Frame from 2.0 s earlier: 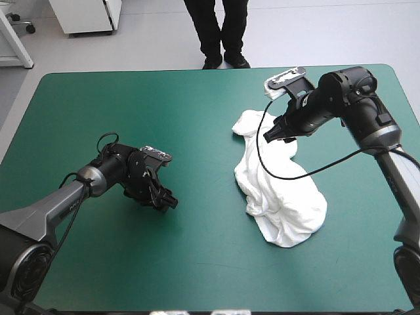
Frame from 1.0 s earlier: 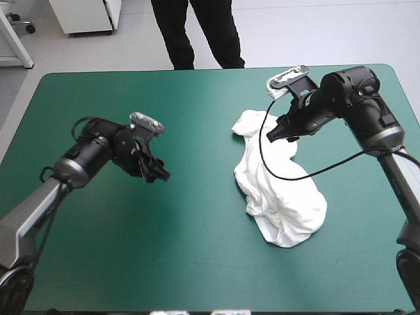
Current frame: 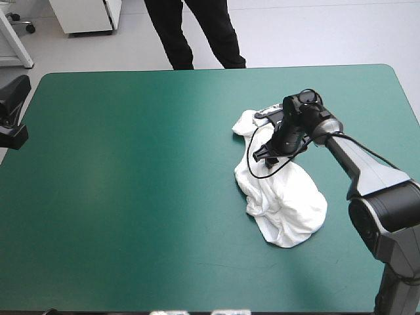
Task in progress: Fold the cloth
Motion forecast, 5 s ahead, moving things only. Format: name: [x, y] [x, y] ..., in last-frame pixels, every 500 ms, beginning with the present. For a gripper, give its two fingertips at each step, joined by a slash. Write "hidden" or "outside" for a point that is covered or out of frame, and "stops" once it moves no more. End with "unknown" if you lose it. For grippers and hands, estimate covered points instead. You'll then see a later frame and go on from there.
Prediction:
white T-shirt: [278, 184] [258, 190] [239, 195] [221, 200] [204, 204] stops
left gripper: [0, 87]/[28, 78] [1, 89]/[28, 80] [9, 92]/[36, 84] [27, 96]/[53, 89] [45, 99]/[71, 94] [109, 119]/[131, 122] [125, 146]/[143, 155] [136, 156]/[149, 162] [147, 166]/[154, 169] [152, 169]/[156, 172] [152, 169]/[156, 172]
right gripper: [271, 167]/[288, 156] [243, 179]/[252, 174] [232, 182]/[238, 177] [245, 170]/[256, 160] [258, 158]/[273, 143] [306, 195]/[320, 178] [310, 212]/[321, 194] [304, 223]/[313, 205] [297, 235]/[304, 216] [285, 242]/[292, 224] [270, 246]/[276, 228]

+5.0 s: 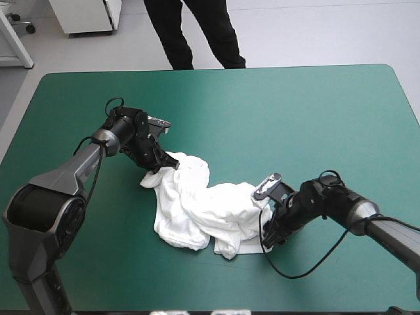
white T-shirt: [204, 204] [204, 204] [200, 159] [186, 92] [187, 130] [193, 183] [200, 183] [206, 183] stops
left gripper: [152, 169]/[156, 172] [152, 169]/[156, 172] [121, 112]/[125, 115] [57, 46]/[62, 49] [29, 63]/[34, 67] [94, 107]/[99, 111] [127, 111]/[131, 114] [153, 115]/[159, 117] [133, 117]/[152, 121] [97, 95]/[117, 98] [114, 109]/[133, 112]
right gripper: [270, 246]/[276, 228] [265, 234]/[269, 229] [299, 134]/[303, 130] [344, 51]/[348, 46] [382, 83]/[386, 78] [327, 142]/[330, 137] [311, 140]/[315, 137] [296, 139]/[302, 136] [290, 138]/[313, 130] [317, 142]/[335, 130] [313, 175]/[324, 158]

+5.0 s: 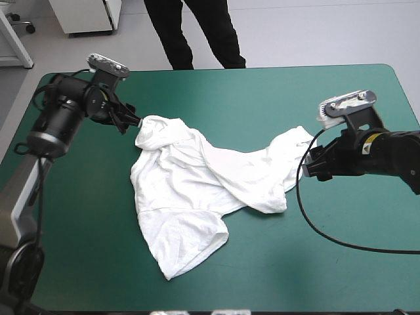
white T-shirt: [206, 185] [206, 185] [206, 185] [206, 185] [206, 185] [202, 179] [202, 142] [197, 84] [201, 124] [196, 187] [201, 202]
left gripper: [115, 110]/[135, 113] [131, 130]/[147, 139] [143, 138]/[147, 140] [143, 138]/[147, 140] [143, 138]/[147, 140] [135, 120]/[139, 123] [98, 59]/[102, 61] [27, 3]/[31, 6] outside [74, 82]/[79, 85] [111, 89]/[115, 92]
right gripper: [313, 177]/[324, 159] [305, 208]/[312, 188] [292, 222]/[299, 203] [276, 215]/[286, 203] [277, 207]/[282, 202] [284, 160]/[288, 157] [306, 68]/[309, 63] [360, 21]/[364, 16] outside [327, 143]/[331, 138] [307, 140]/[311, 136]

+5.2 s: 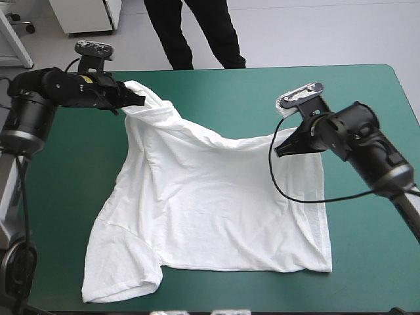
white T-shirt: [203, 198] [205, 200] [205, 202] [205, 202] [205, 202] [205, 202] [205, 202] [192, 197] [174, 189] [159, 185] [146, 182]
left gripper: [131, 93]/[135, 95] [147, 97]/[151, 99] [144, 98]/[157, 107] [94, 102]/[112, 109] [98, 161]/[113, 175] [102, 184]/[115, 195] [103, 198]/[114, 204] [83, 185]/[88, 188] [52, 165]/[57, 168] [49, 151]/[60, 152] [52, 142]/[67, 143]
right gripper: [297, 138]/[301, 135] [285, 141]/[305, 134] [306, 129]/[328, 122] [323, 126]/[341, 113] [329, 132]/[343, 115] [328, 135]/[341, 117] [325, 136]/[339, 119] [322, 136]/[336, 118] [317, 136]/[330, 118] [302, 139]/[314, 121] [288, 142]/[300, 123]

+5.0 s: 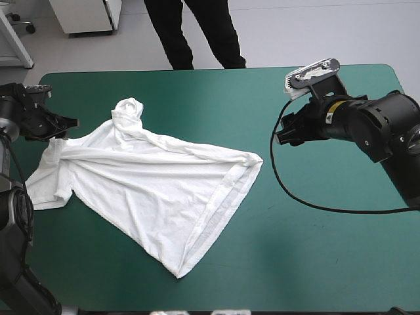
white T-shirt: [146, 182] [145, 182] [144, 182] [144, 182] [144, 182] [144, 182] [146, 177] [152, 166] [158, 155] [178, 121] [206, 75]
left gripper: [47, 138]/[63, 138] [101, 193]/[111, 204] [155, 249]/[159, 271] [172, 262]/[175, 285] [179, 260]/[181, 276] [184, 261]/[185, 266] [182, 241]/[184, 245] [177, 189]/[179, 193] [171, 136]/[175, 140] [136, 72]/[141, 75] [83, 0]/[87, 3]
right gripper: [287, 142]/[300, 123] [291, 143]/[305, 124] [295, 144]/[309, 126] [286, 148]/[300, 130] [268, 159]/[279, 143] [251, 172]/[258, 161] [248, 161]/[253, 157] [254, 134]/[258, 130] [260, 107]/[264, 103] [278, 62]/[282, 58] [304, 5]/[308, 1]

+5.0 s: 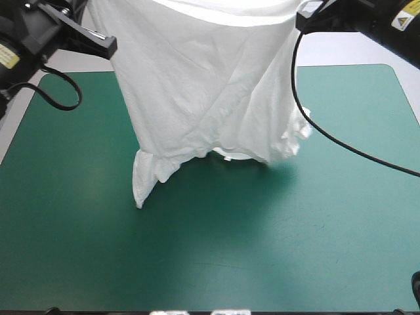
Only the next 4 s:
white T-shirt: [206, 75] [216, 81] [218, 92] [220, 67] [235, 59] [235, 112] [233, 137] [233, 154] [234, 171]
left gripper: [83, 0]/[87, 3] outside outside outside [151, 30]/[156, 33] [163, 145]/[166, 148] [151, 191]/[154, 195] [149, 220]/[152, 224] [148, 249]/[151, 253]
right gripper: [304, 5]/[308, 1] outside outside outside [305, 38]/[309, 36] [303, 146]/[307, 145] [308, 199]/[312, 197] [313, 224]/[318, 222] [318, 249]/[323, 248]

